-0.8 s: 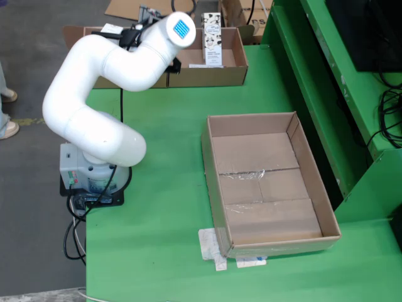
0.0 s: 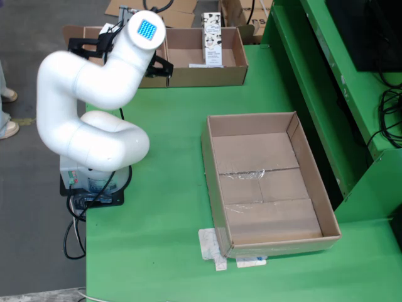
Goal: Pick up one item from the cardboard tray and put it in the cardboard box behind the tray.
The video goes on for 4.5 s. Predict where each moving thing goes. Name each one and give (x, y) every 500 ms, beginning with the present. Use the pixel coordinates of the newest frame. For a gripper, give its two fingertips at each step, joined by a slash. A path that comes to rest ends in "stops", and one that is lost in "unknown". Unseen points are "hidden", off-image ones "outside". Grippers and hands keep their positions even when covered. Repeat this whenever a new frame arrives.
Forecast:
black two-finger gripper: (151, 74)/(87, 63) (162, 105)/(102, 90) (166, 134)/(119, 111) (165, 161)/(139, 123) (166, 178)/(157, 122) (165, 178)/(156, 110) stops

